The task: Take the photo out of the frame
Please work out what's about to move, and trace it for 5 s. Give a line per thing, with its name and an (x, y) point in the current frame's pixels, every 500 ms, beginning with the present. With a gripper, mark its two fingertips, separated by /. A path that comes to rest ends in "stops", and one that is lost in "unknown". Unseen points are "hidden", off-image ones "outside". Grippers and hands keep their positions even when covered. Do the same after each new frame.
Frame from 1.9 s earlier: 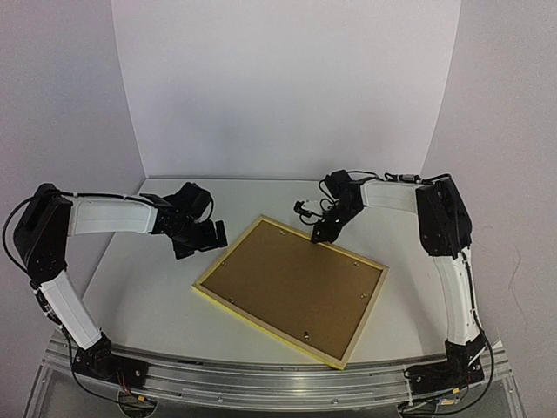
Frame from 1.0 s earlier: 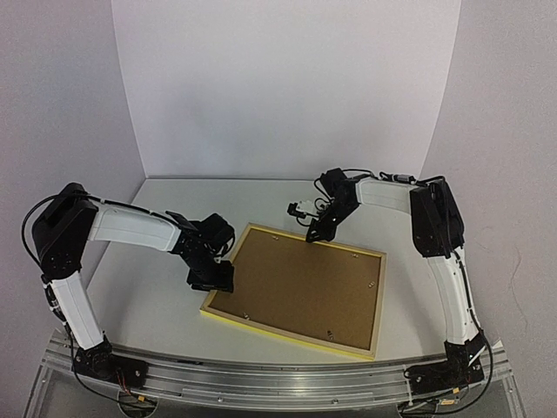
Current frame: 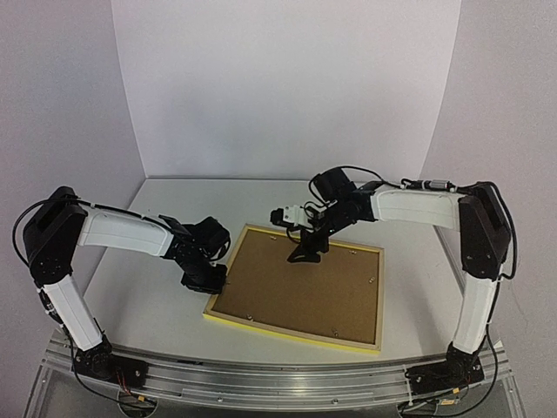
yellow picture frame: (302, 283) (302, 283) (302, 283) (302, 283) (296, 281) (291, 277) (290, 273) (289, 273) (280, 269) (277, 267) (275, 265)
brown backing board: (302, 281) (302, 281) (302, 281) (302, 281) (296, 279) (291, 276) (290, 271) (289, 271) (280, 268) (277, 266) (275, 264)
robot's left gripper: (215, 291)/(219, 291) (215, 291)/(219, 291) (216, 291)/(219, 291) (216, 291)/(220, 292) (211, 289)/(215, 289) (205, 286)/(208, 286) (208, 288)/(212, 287) (211, 294)/(215, 294) (207, 316)/(228, 308) (215, 233)/(247, 227) (233, 225)/(252, 230)
robot's right gripper: (289, 262)/(289, 233) (270, 309)/(263, 280) (265, 323)/(256, 294) (249, 319)/(245, 288) (240, 315)/(244, 285) (232, 311)/(242, 283) (214, 291)/(233, 268) (239, 282)/(264, 260) (327, 243)/(359, 249) (331, 284)/(362, 293) (326, 283)/(355, 294)

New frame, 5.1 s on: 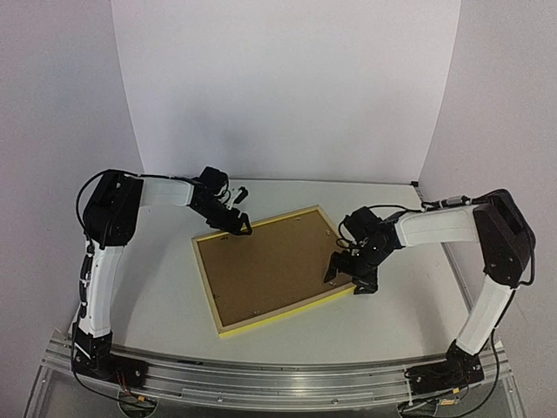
robot's left gripper: (233, 228)/(250, 233) (207, 260)/(221, 261) (208, 270)/(212, 270) (212, 264)/(216, 265) (213, 263)/(217, 264) stops
robot's right gripper: (326, 280)/(354, 292) (325, 250)/(348, 257) (322, 242)/(347, 242) (298, 280)/(311, 255) (285, 315)/(288, 286) (287, 318)/(289, 289) (281, 323)/(283, 291) (259, 317)/(267, 285) (252, 301)/(270, 274) (313, 228)/(343, 229) (328, 248)/(354, 252)

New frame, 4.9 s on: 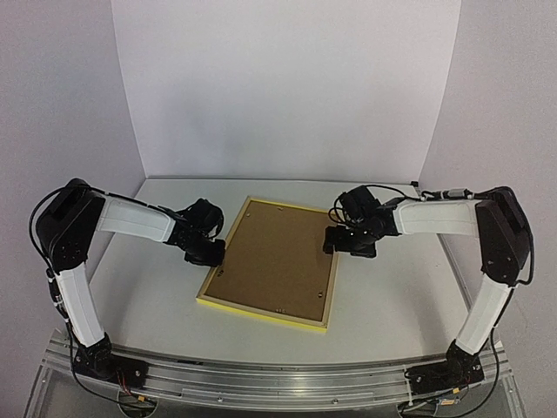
yellow picture frame: (278, 260) (278, 263) (281, 261) (283, 256) (284, 254) (284, 230) (326, 211) (395, 203) (370, 223) (354, 235) (352, 243)
brown backing board: (278, 259) (278, 262) (281, 260) (283, 255) (284, 253) (284, 230) (285, 216) hidden (372, 228) (356, 242) (354, 245)
mountain landscape photo: hidden hidden hidden hidden hidden hidden hidden (395, 203) (370, 222) (354, 230) (352, 236)
clear plastic sheet: hidden hidden hidden hidden hidden hidden hidden (395, 203) (370, 222) (354, 232) (351, 239)
robot's left gripper: (215, 260)/(219, 261) (216, 265)/(220, 265) (218, 270)/(223, 269) (219, 259)/(224, 259) (220, 262)/(225, 261) (210, 234)/(246, 220) (186, 159)/(218, 134) (250, 210)/(282, 196) (271, 221)/(299, 206) (256, 233)/(284, 219) (256, 244)/(284, 232)
robot's right gripper: (326, 248)/(355, 252) (326, 252)/(350, 256) (296, 254)/(316, 241) (255, 324)/(257, 288) (252, 306)/(253, 280) (251, 287)/(251, 279) (311, 170)/(320, 167) (417, 176)/(424, 181) (406, 237)/(408, 243) (390, 270)/(390, 277) (397, 294)/(403, 316)

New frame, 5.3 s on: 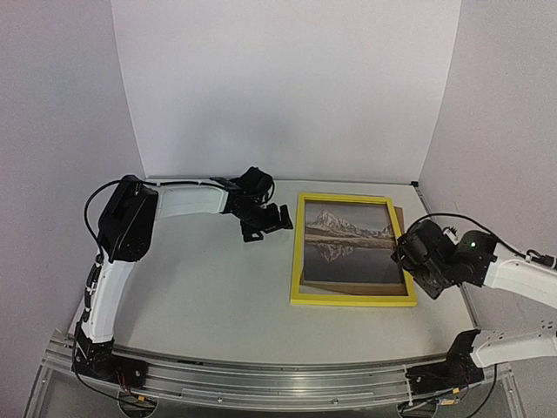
yellow picture frame: (350, 248) (350, 248) (346, 248) (326, 248) (288, 251) (241, 250) (218, 249) (214, 252) stops
brown backing board: (353, 246) (353, 246) (351, 246) (340, 245) (327, 244) (322, 244) (316, 244) stops
mountain landscape photo: (351, 240) (351, 240) (349, 240) (336, 239) (322, 238) (318, 237) (312, 237) stops
clear plastic sheet: (350, 243) (350, 243) (347, 243) (332, 241) (315, 239) (305, 237) (292, 236) (290, 236) stops
robot's left gripper: (263, 238)/(291, 228) (280, 238)/(304, 233) (288, 239)/(303, 237) (275, 241)/(280, 240) (230, 238)/(236, 238) (178, 246)/(183, 246) (153, 246)/(161, 245) (138, 243)/(167, 239) (240, 213)/(271, 213) (274, 229)/(300, 228) (276, 233)/(302, 232)
robot's right gripper: (400, 251)/(427, 277) (391, 242)/(416, 249) (390, 254)/(402, 257) (378, 256)/(383, 257) (340, 248)/(345, 248) (282, 248)/(293, 248) (284, 233)/(310, 235) (348, 231)/(372, 241) (356, 232)/(372, 244) (354, 228)/(368, 240) (346, 224)/(357, 236)

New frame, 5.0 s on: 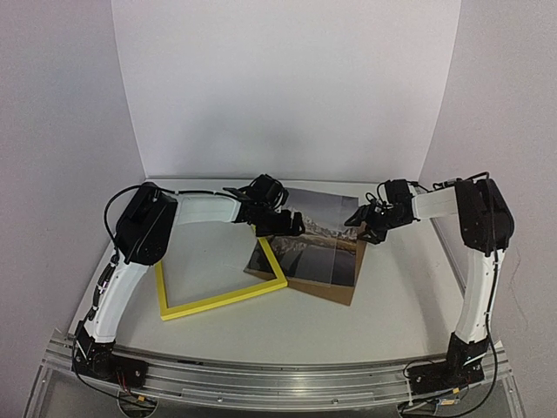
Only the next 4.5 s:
mountain landscape photo: (308, 236) (302, 235) (301, 235) (303, 235) (303, 236) (340, 222) (372, 186) (356, 195) (332, 245) (331, 259)
robot's left gripper: (276, 232)/(302, 231) (273, 234)/(299, 232) (272, 234)/(299, 232) (272, 235)/(299, 232) (273, 234)/(300, 231) (267, 234)/(295, 230) (264, 227)/(292, 223) (245, 226)/(274, 221) (237, 235)/(267, 230) (213, 223)/(246, 214)
robot's right gripper: (346, 224)/(358, 237) (342, 219)/(348, 229) (342, 223)/(346, 230) (345, 230)/(349, 236) (346, 235)/(346, 235) (367, 204)/(368, 204) (403, 144)/(403, 144) (375, 151)/(375, 151) (374, 234)/(375, 235) (398, 202)/(424, 217)

